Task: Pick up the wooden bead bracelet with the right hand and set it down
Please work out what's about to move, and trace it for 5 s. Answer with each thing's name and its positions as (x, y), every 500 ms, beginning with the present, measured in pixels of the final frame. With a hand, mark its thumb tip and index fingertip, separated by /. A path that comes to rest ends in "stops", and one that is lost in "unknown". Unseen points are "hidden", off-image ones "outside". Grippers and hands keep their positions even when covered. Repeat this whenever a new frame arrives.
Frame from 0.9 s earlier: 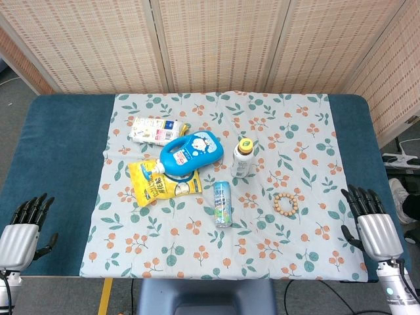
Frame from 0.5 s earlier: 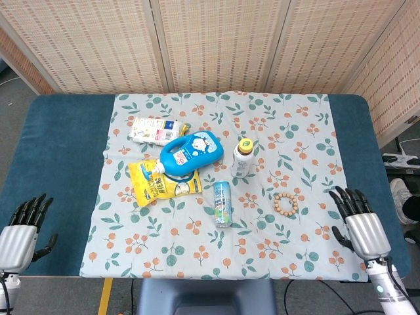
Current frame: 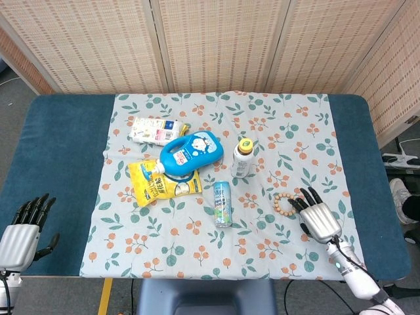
wooden bead bracelet: (285, 204) (285, 204) (286, 206) (285, 208) (281, 207) (269, 210) (259, 221) (254, 227) (253, 231) stops
right robot hand: (302, 224)/(289, 199) (295, 220)/(286, 204) (290, 217)/(285, 207) (287, 214)/(284, 207) (282, 210)/(278, 208) (271, 212)/(265, 212) (258, 226)/(254, 219) (254, 235)/(249, 227) (252, 240)/(246, 232) (251, 243)/(246, 234) (251, 245)/(246, 234)

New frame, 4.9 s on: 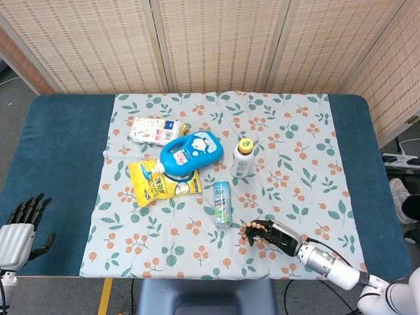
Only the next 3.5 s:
wooden bead bracelet: (253, 232) (250, 232) (247, 235) (245, 240) (250, 234) (267, 217) (285, 202) (283, 208)
right robot hand: (251, 245)/(247, 234) (249, 247)/(244, 234) (246, 250)/(241, 237) (244, 253)/(240, 241) (250, 246)/(246, 235) (267, 227)/(262, 216) (290, 207)/(285, 200) (293, 211)/(283, 201)

